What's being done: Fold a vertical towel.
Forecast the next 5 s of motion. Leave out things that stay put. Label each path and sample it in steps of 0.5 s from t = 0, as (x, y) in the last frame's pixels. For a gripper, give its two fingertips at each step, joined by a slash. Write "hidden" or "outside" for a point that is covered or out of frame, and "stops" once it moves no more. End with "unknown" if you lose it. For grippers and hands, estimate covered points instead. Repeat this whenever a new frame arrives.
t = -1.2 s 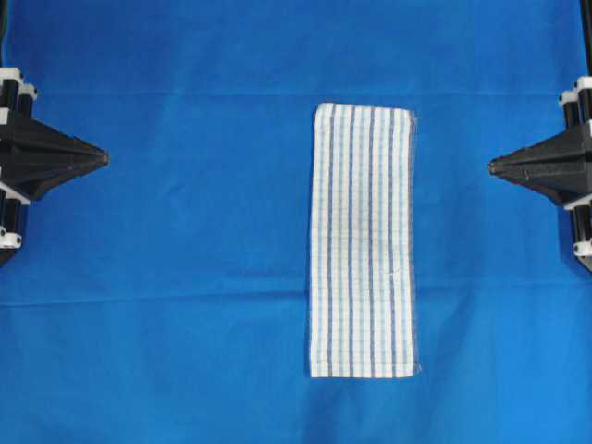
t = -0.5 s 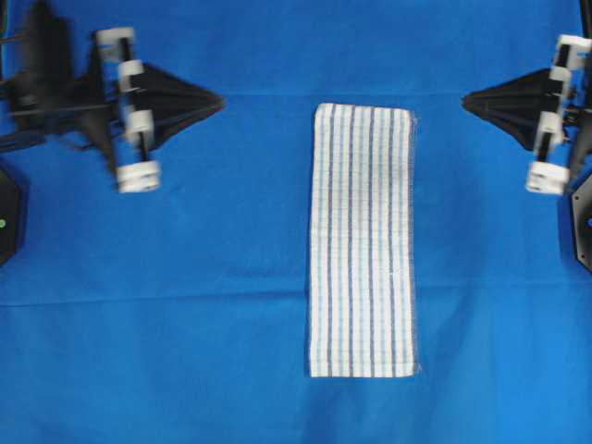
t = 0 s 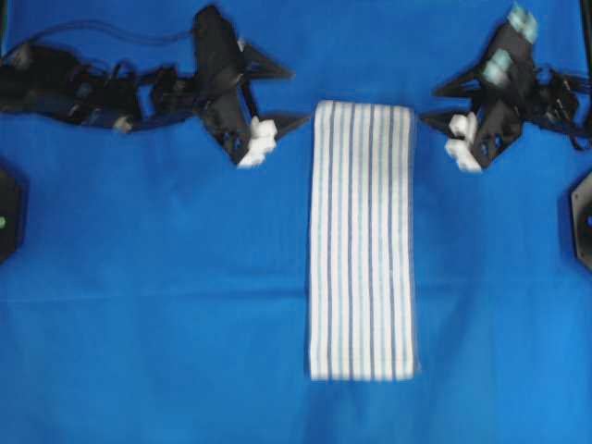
white towel with blue stripes: (363, 241) (363, 241) (363, 241) (363, 226) (362, 191) (361, 171) (361, 182) (362, 203) (363, 217) (363, 221) (363, 225)
robot's left gripper: (292, 70)/(311, 122) (312, 88)/(331, 134) (325, 115)/(328, 122) (323, 107)/(326, 114) (321, 50)/(325, 58) (322, 43)/(325, 50) (328, 42)/(331, 51) (321, 132)/(323, 141) (315, 214)/(315, 223) (316, 249)/(315, 259) (322, 246)/(321, 259)
robot's right gripper: (417, 127)/(441, 85) (401, 136)/(424, 98) (406, 128)/(415, 112) (403, 119)/(412, 103) (407, 74)/(418, 58) (404, 58)/(416, 42) (415, 45)/(427, 27) (419, 133)/(426, 112) (412, 225)/(415, 205) (409, 259)/(412, 239) (408, 259)/(411, 239)

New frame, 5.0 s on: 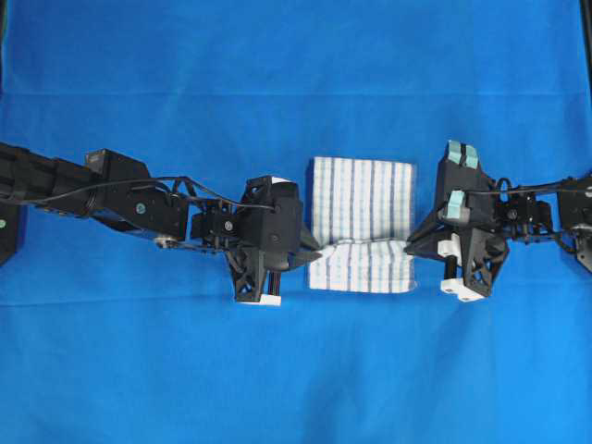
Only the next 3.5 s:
robot's left gripper: (322, 246)/(321, 259) (312, 251)/(306, 292) (270, 226)/(262, 275) (161, 184)/(151, 239) (78, 165)/(70, 218) (74, 163)/(68, 212) stops
robot's right gripper: (408, 259)/(411, 239) (408, 290)/(410, 237) (435, 277)/(427, 214) (503, 220)/(496, 149) (514, 199)/(515, 137) (511, 204)/(511, 143) stops

